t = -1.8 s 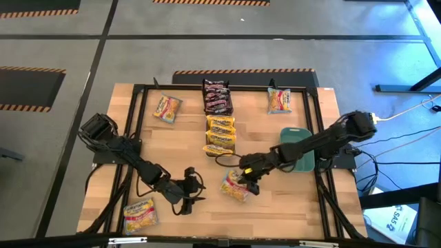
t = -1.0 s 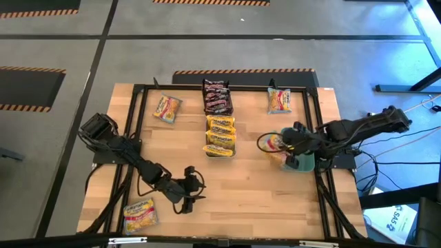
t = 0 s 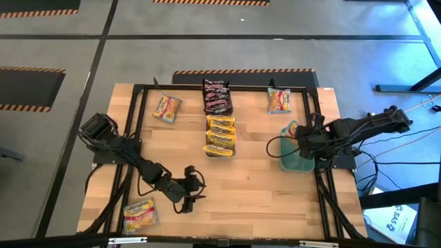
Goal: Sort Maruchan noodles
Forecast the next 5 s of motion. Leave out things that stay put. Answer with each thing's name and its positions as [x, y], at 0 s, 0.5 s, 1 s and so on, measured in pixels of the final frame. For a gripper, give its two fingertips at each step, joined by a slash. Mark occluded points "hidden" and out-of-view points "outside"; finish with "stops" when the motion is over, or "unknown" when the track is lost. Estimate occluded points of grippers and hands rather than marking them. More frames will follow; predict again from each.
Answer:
robot's left gripper: [206, 187]/[206, 197] [206, 187]/[206, 196] [206, 187]/[206, 196] [206, 187]/[206, 196] [206, 187]/[206, 196] [206, 186]/[206, 196] [208, 183]/[208, 195] [207, 193]/[205, 206] [151, 206]/[156, 218] [142, 209]/[149, 219] [162, 199]/[166, 211]
robot's right gripper: [300, 135]/[300, 134] [300, 136]/[300, 135] [297, 135]/[298, 134] [293, 133]/[294, 131] [292, 134]/[295, 127] [292, 138]/[297, 130] [257, 161]/[259, 155] [243, 204]/[241, 197] stops

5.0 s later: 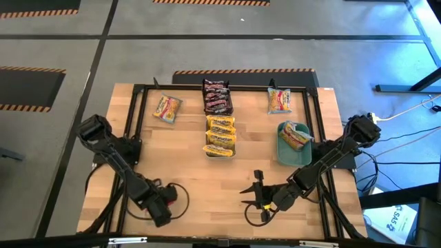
yellow and pink noodle packet: hidden [193, 199] [192, 199] [197, 198] [208, 191] [212, 183] [212, 184] [213, 186] stops
robot's left gripper: [162, 199]/[166, 211] [199, 195]/[197, 207] [193, 199]/[192, 212] [188, 197]/[188, 209] [202, 187]/[201, 200] [200, 181]/[201, 193] [200, 190]/[201, 203] [197, 176]/[201, 187] [195, 183]/[197, 196] [200, 184]/[202, 196] [201, 183]/[203, 195]
robot's right gripper: [241, 201]/[240, 194] [237, 200]/[237, 192] [230, 200]/[229, 184] [218, 201]/[218, 188] [220, 197]/[220, 188] [219, 195]/[220, 184] [216, 189]/[219, 176] [220, 206]/[220, 193] [223, 200]/[224, 187] [224, 193]/[227, 184] [217, 192]/[222, 182]

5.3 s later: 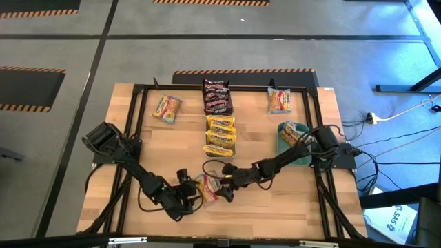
yellow and pink noodle packet: [209, 187] [209, 187] [210, 187] [210, 187] [210, 187] [212, 186] [214, 186] [216, 185] [226, 179] [244, 168] [264, 151]
robot's right gripper: [214, 192]/[219, 183] [213, 193]/[218, 183] [212, 193]/[216, 183] [210, 191]/[214, 182] [211, 187]/[213, 183] [211, 189]/[212, 184] [212, 190]/[213, 186] [219, 186]/[220, 181] [226, 182]/[226, 178] [244, 173]/[245, 168] [264, 154]/[265, 149]

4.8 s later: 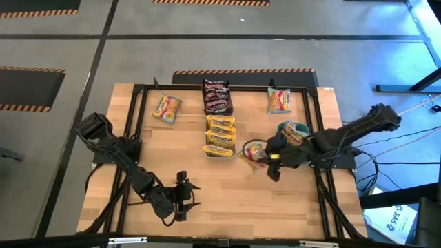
yellow and pink noodle packet: [257, 156] [274, 144] [294, 142] [299, 143] [298, 144] stops
yellow and pink noodle packet: [167, 108] [167, 108] [167, 108] [167, 108] [167, 108] [167, 108] [167, 108] [167, 108] [167, 108] [167, 109] [168, 129]
robot's left gripper: [201, 190]/[201, 203] [204, 186]/[204, 199] [208, 180]/[208, 193] [209, 177]/[209, 190] [209, 177]/[209, 190] [208, 181]/[208, 193] [208, 181]/[208, 194] [188, 140]/[193, 151] [167, 107]/[176, 113] [164, 103]/[173, 107] [170, 119]/[177, 127]
robot's right gripper: [257, 160]/[258, 155] [276, 148]/[277, 143] [295, 144]/[297, 139] [301, 147]/[302, 142] [297, 149]/[298, 144] [297, 146]/[301, 136] [295, 145]/[300, 135] [256, 153]/[259, 145] [251, 166]/[252, 157] [250, 161]/[253, 152] [250, 162]/[252, 153]

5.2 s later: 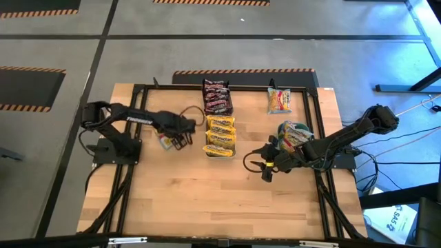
yellow and pink noodle packet: [169, 136] [181, 164] [188, 181] [190, 182] [197, 185] [211, 190] [209, 190] [209, 192] [209, 193] [209, 195] [222, 196]
robot's left gripper: [170, 129]/[176, 137] [181, 156]/[183, 167] [189, 177]/[189, 189] [183, 176]/[188, 186] [191, 183]/[194, 194] [204, 185]/[203, 197] [205, 185]/[204, 197] [206, 185]/[205, 197] [206, 185]/[206, 197] [197, 188]/[196, 201] [195, 190]/[193, 202]
robot's right gripper: [250, 162]/[252, 153] [250, 165]/[251, 156] [243, 174]/[244, 166] [229, 190]/[229, 181] [229, 194]/[229, 184] [226, 193]/[228, 184] [217, 189]/[222, 180] [209, 196]/[214, 186] [210, 194]/[213, 187] [210, 196]/[211, 192] [224, 195]/[225, 193]

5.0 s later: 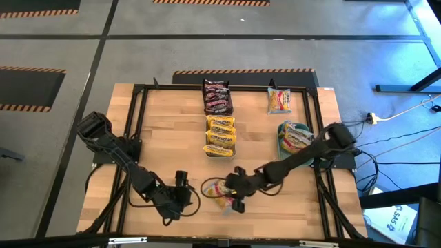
yellow and pink noodle packet: [222, 196] [258, 176] [288, 150] [294, 148] [295, 149] [297, 153] stops
yellow and pink noodle packet: [279, 101] [279, 101] [279, 101] [279, 101] [279, 101] [279, 101] [279, 101] [277, 102] [273, 105] [266, 113] [260, 120]
robot's left gripper: [195, 190]/[193, 202] [195, 190]/[193, 203] [197, 189]/[195, 201] [197, 189]/[195, 201] [198, 189]/[196, 202] [206, 168]/[205, 181] [197, 141]/[200, 152] [197, 136]/[200, 147] stops
robot's right gripper: [224, 195]/[225, 193] [259, 178]/[259, 175] [291, 150]/[292, 147] [298, 156]/[299, 153] [296, 161]/[298, 151] [279, 135]/[285, 127] [277, 99]/[281, 96] [285, 96]/[285, 95] [275, 103]/[275, 102] [262, 113]/[262, 113] [258, 114]/[258, 114]

